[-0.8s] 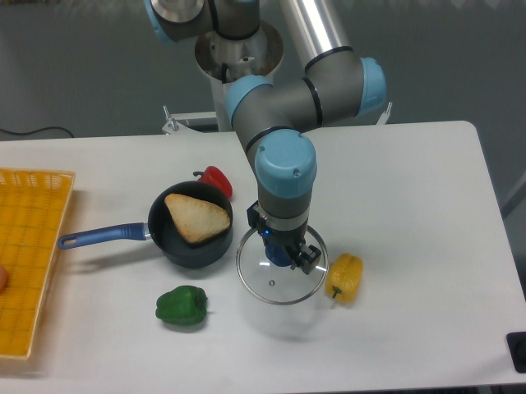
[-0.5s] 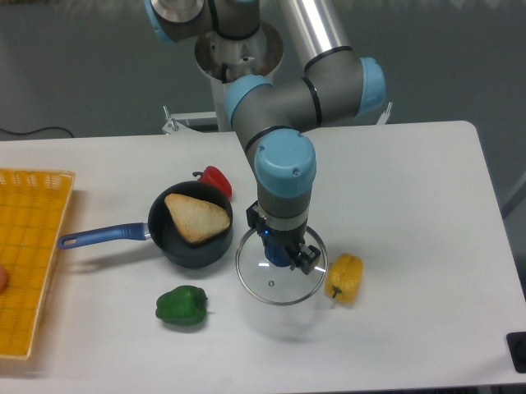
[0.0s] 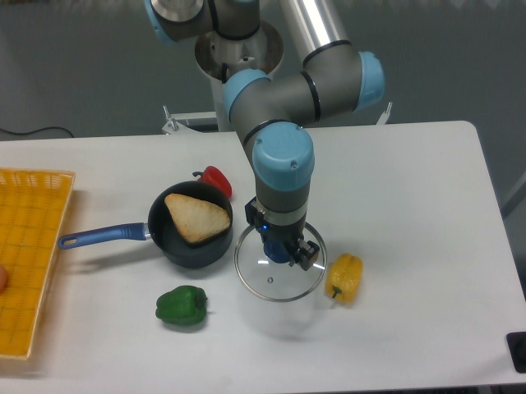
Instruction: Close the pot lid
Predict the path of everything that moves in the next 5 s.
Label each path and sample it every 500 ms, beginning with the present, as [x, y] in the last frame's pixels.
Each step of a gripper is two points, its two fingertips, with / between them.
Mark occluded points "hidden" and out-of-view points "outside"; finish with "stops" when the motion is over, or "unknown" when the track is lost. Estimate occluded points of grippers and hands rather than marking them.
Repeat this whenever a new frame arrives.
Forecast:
glass pot lid with blue knob: [280, 261] [269, 250] [252, 238] [230, 231] [210, 224] [203, 223] [200, 222] [194, 218] [191, 216] stops
gripper: [294, 262]/[271, 243] [285, 250]/[262, 231] [263, 240]/[242, 220] [240, 235]/[220, 215] [217, 227]/[198, 208] [208, 227]/[190, 208] [208, 226]/[191, 207] [203, 220]/[186, 201] [195, 221]/[179, 202] stops

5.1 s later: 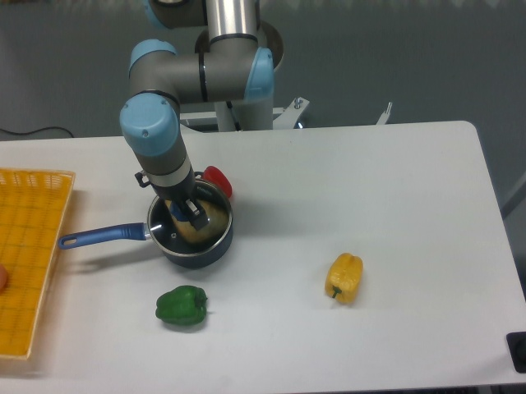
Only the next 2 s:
gripper: [196, 223]/[179, 202] [198, 223]/[179, 200] [200, 228]/[175, 197] [215, 235]/[186, 203] [293, 225]/[264, 190]

